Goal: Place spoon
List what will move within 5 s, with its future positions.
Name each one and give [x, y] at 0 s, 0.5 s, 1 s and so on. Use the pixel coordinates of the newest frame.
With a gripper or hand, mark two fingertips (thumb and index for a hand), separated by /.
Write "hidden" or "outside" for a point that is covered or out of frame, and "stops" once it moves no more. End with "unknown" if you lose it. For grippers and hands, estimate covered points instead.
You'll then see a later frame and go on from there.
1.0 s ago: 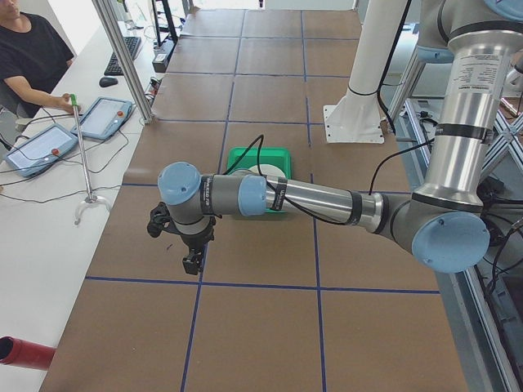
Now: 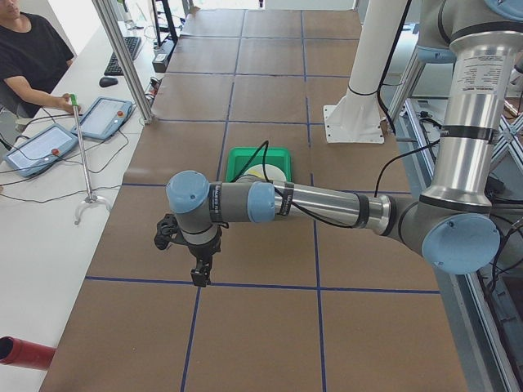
yellow plastic spoon: [266, 178] hidden hidden [266, 178] [266, 178] [266, 178] [266, 178] [266, 178] [264, 174] [259, 167] [253, 161]
black robot gripper: [199, 287]/[202, 282] [195, 265]/[199, 259] [214, 227]/[217, 222] [233, 189]/[236, 185] [244, 182]/[247, 178] [253, 182]/[255, 177] [260, 181]/[262, 177] [261, 181]/[263, 178] [260, 176]/[262, 174] [256, 169]/[257, 166] [252, 163]/[252, 160]
human hand on the left: [74, 98]/[80, 107] [74, 98]/[80, 107] [74, 98]/[80, 107] [74, 98]/[80, 107] [72, 89]/[78, 96] [69, 77]/[74, 83] [66, 68]/[72, 73] outside outside outside outside

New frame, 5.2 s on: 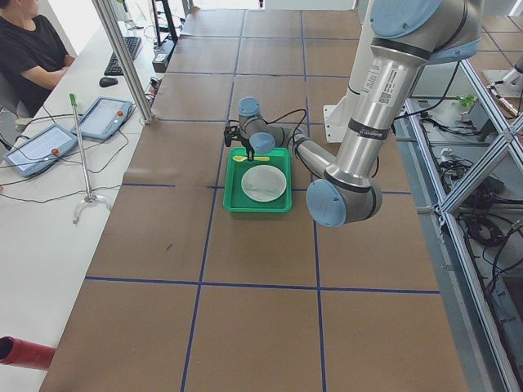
black robot gripper: [250, 161]/[250, 158] [233, 171]/[233, 168] [215, 181]/[216, 178] [193, 228]/[195, 224] [190, 262]/[192, 258] [194, 286]/[196, 282] [213, 292]/[215, 288] [226, 295]/[228, 291] [226, 292]/[227, 289] stops

